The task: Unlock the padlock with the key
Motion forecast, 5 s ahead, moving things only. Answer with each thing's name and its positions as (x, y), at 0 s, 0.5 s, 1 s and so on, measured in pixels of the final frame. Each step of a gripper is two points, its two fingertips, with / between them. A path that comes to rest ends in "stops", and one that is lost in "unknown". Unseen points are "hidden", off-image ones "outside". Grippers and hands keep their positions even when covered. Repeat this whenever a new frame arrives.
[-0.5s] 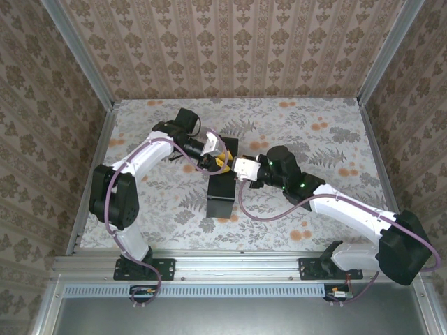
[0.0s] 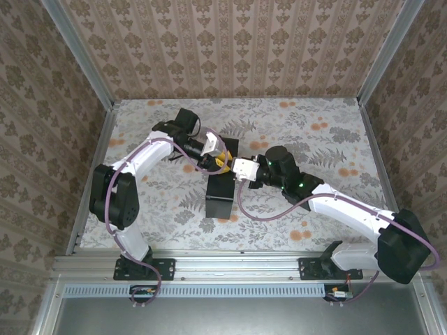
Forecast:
black tin box with Starry Night lid: (221, 179) (221, 179) (221, 179) (221, 179) (221, 178) (220, 176) (218, 174) (217, 172) (217, 171) (219, 170) (221, 167)
small black padlock: (226, 168) (225, 168) (225, 168) (225, 168) (224, 168) (224, 166) (223, 163) (222, 161) (222, 160) (224, 158) (229, 147)
robot's left gripper: (231, 162)/(230, 168) (231, 161)/(229, 167) (233, 153)/(230, 165) (220, 141)/(221, 152) (205, 134)/(212, 141) (203, 135)/(211, 142) (203, 137)/(211, 144) (203, 138)/(211, 145) (196, 144)/(206, 148) (200, 146)/(209, 149) (203, 147)/(211, 150)
robot's right gripper: (236, 167)/(237, 164) (236, 165)/(236, 165) (237, 174)/(238, 169) (232, 168)/(235, 159) (226, 175)/(229, 163) (225, 164)/(227, 160) (225, 158)/(227, 156) (226, 156)/(228, 154) (226, 156)/(228, 155) (227, 157)/(229, 157) (227, 147)/(228, 147)

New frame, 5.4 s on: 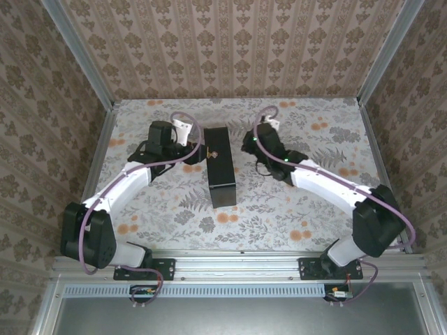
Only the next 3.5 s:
black tin box with Starry Night lid: (220, 167) (219, 166) (218, 165) (218, 165) (218, 165) (221, 161) (224, 155) (211, 158)
small black padlock: (247, 137) (263, 168) (270, 181) hidden hidden hidden (270, 181) hidden
robot's left gripper: (197, 147)/(207, 149) (182, 144)/(193, 145) (169, 144)/(181, 143) (167, 144)/(179, 143) (168, 145)/(180, 144) (168, 145)/(180, 144) (168, 142)/(180, 141) (163, 137)/(176, 136)
robot's right gripper: (249, 136)/(250, 136) (271, 173)/(274, 173) (238, 149)/(260, 149) (210, 164)/(236, 158) (205, 167)/(231, 161) (213, 161)/(234, 159) (232, 155)/(246, 161) (226, 164)/(238, 171)

